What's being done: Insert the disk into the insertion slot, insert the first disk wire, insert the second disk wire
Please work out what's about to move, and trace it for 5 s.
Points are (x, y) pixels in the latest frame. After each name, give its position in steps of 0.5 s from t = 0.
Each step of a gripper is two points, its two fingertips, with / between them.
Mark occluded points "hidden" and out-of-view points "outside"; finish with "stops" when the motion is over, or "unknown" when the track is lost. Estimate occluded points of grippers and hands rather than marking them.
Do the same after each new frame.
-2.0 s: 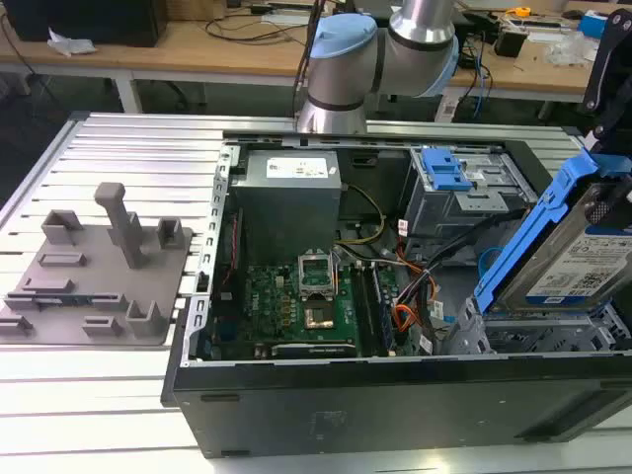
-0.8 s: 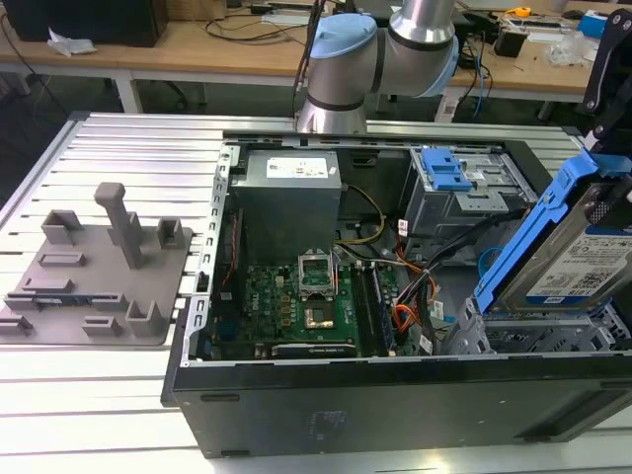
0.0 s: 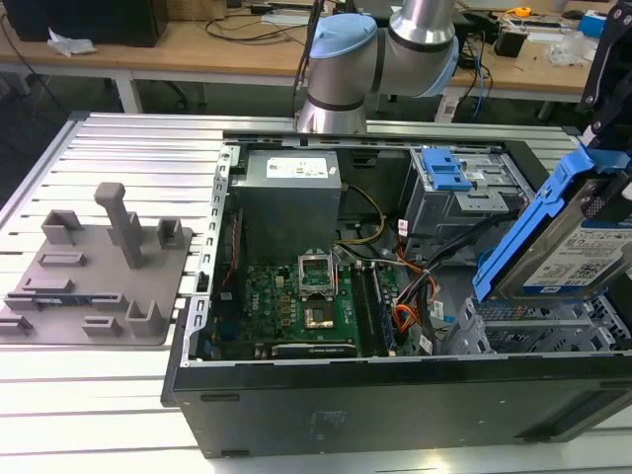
hard disk in blue caddy: (579, 234) (583, 234) (588, 233) (592, 233) (591, 233) (591, 235) (591, 237) (590, 238) (589, 239) stops
gripper: (577, 184)/(597, 212) (587, 185)/(607, 214) (589, 187)/(609, 216) (590, 184)/(609, 213) (587, 183)/(606, 211) (587, 185)/(606, 213) (587, 187)/(606, 215) (584, 189)/(603, 216) (583, 189)/(602, 216) (582, 191)/(601, 218) (578, 190)/(597, 217)

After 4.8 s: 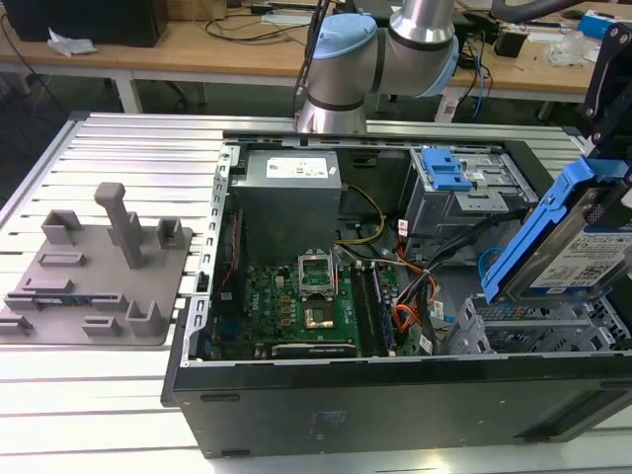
hard disk in blue caddy: (587, 240) (584, 244) (582, 247) (579, 251) (577, 254) (574, 258) (572, 261) (568, 267) (563, 274) (556, 284) (544, 299)
gripper: (579, 190)/(598, 217) (577, 192)/(595, 219) (575, 197)/(593, 223) (573, 201)/(591, 227) (571, 204)/(588, 231) (569, 207)/(586, 234) (567, 210)/(584, 237) (564, 214)/(581, 241) (559, 222)/(574, 248) (550, 233)/(565, 260) (542, 244)/(556, 270)

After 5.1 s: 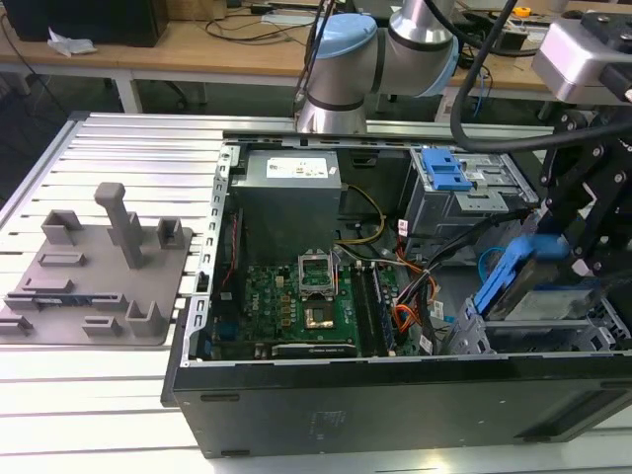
hard disk in blue caddy: (541, 302) (520, 327) (507, 343) stops
gripper: (541, 245)/(555, 272) (536, 230)/(565, 284) (535, 229)/(566, 285) (535, 229)/(566, 285) (535, 229)/(566, 285) (535, 229)/(566, 285) (538, 236)/(572, 290) (547, 241)/(582, 295) (546, 245)/(582, 295) (538, 234)/(574, 275) (532, 217)/(565, 253)

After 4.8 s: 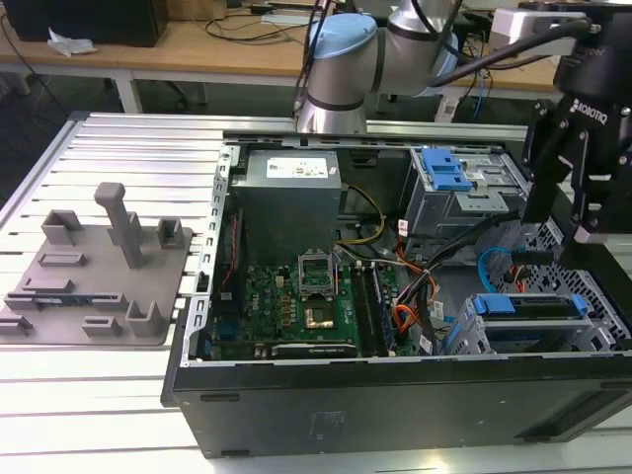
gripper: (532, 221)/(565, 259) (543, 216)/(576, 251) (562, 223)/(597, 253) (562, 228)/(586, 246) (557, 230)/(579, 249) (543, 227)/(563, 245) (540, 232)/(559, 250) (536, 238)/(553, 256) (536, 239)/(553, 257) stops

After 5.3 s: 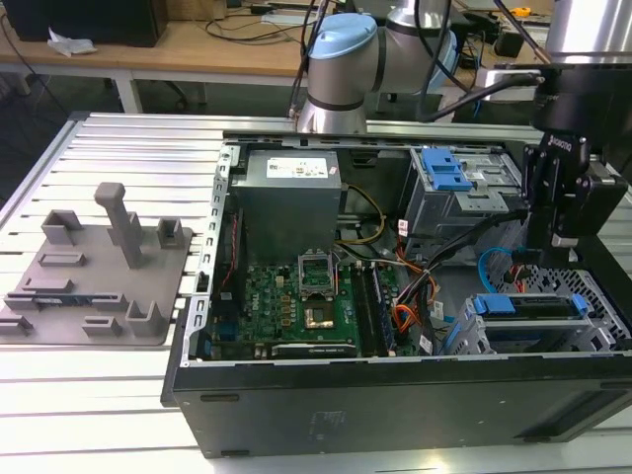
gripper: (533, 245)/(549, 262) (535, 248)/(550, 264) (533, 245)/(548, 260) (532, 247)/(544, 258) (535, 248)/(540, 253) (536, 250)/(541, 255) (537, 252)/(541, 256) (537, 253)/(540, 256) (541, 254)/(544, 257) (538, 257)/(541, 260) (531, 253)/(534, 256)

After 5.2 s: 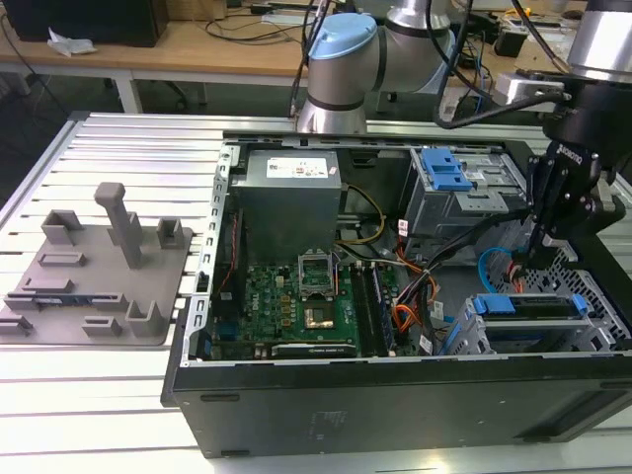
disk power wire with black connector: (530, 260) (530, 260) (538, 265) (550, 274) (553, 276) (555, 279) (556, 282) stops
gripper: (533, 254)/(535, 258) (534, 256)/(537, 259) (540, 257)/(543, 261) (549, 269)/(552, 274) (554, 273)/(557, 278) (554, 277)/(558, 282) stops

